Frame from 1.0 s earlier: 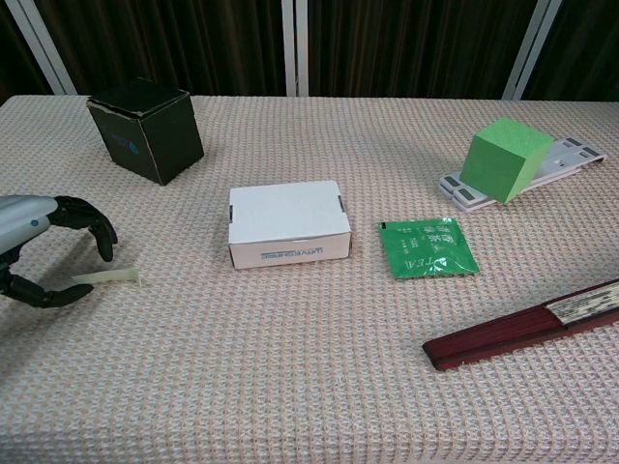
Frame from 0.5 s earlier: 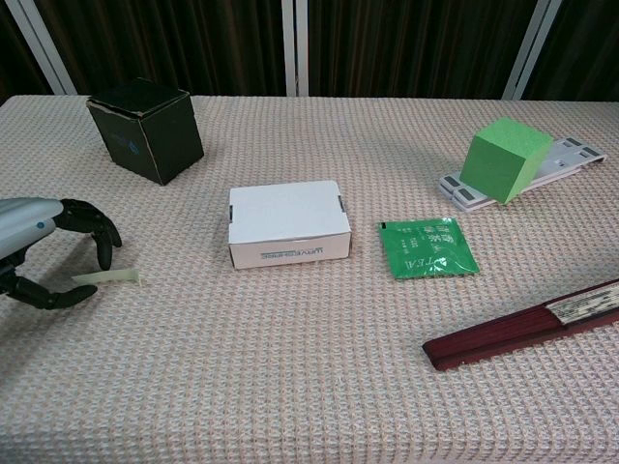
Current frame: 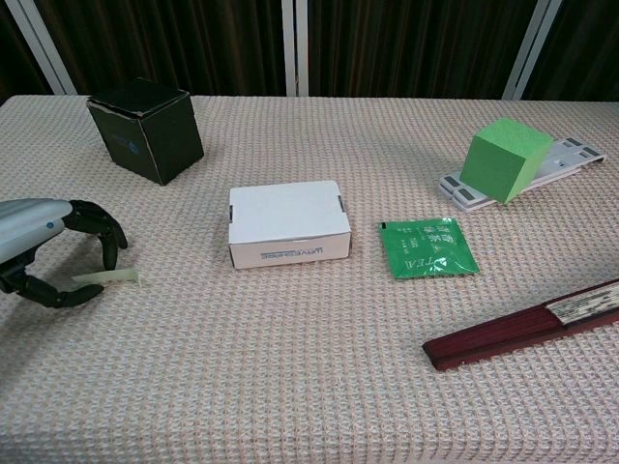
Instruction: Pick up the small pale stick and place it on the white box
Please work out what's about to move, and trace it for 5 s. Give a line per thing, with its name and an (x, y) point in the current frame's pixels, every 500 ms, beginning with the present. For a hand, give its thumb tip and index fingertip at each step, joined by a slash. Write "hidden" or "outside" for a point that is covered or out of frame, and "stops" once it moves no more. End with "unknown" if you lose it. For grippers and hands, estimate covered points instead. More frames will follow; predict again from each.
small pale stick: (108, 276) (112, 275) (115, 241) (168, 181) (245, 191) (269, 193) (275, 203) (279, 211) stops
robot hand: (102, 287)/(110, 268) (103, 274)/(107, 267) (109, 239)/(113, 233) (163, 178)/(169, 173) (239, 187)/(244, 182) (263, 189)/(268, 184) (270, 197)/(276, 190) (274, 199)/(295, 185) (274, 215)/(306, 171) (287, 250)/(300, 203) (276, 256)/(289, 209)

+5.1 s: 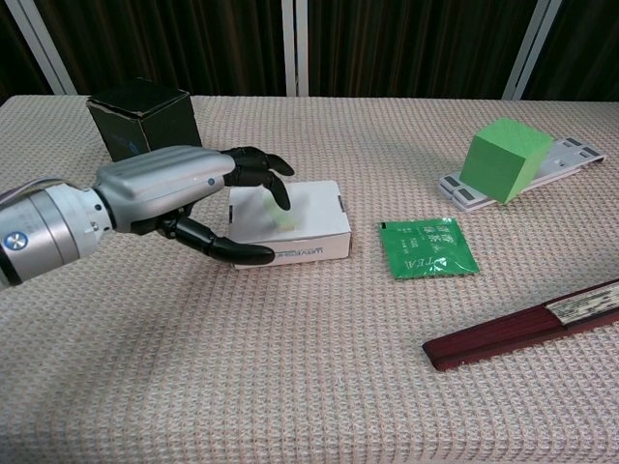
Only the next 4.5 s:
robot hand: (273, 255)/(287, 208) (277, 267)/(290, 222) (279, 273)/(290, 228) (280, 272)/(289, 228) (274, 279)/(282, 235) (277, 279)/(284, 236) (280, 281)/(285, 240) (282, 280)/(293, 231) (280, 276)/(294, 224) (205, 219)/(228, 129)

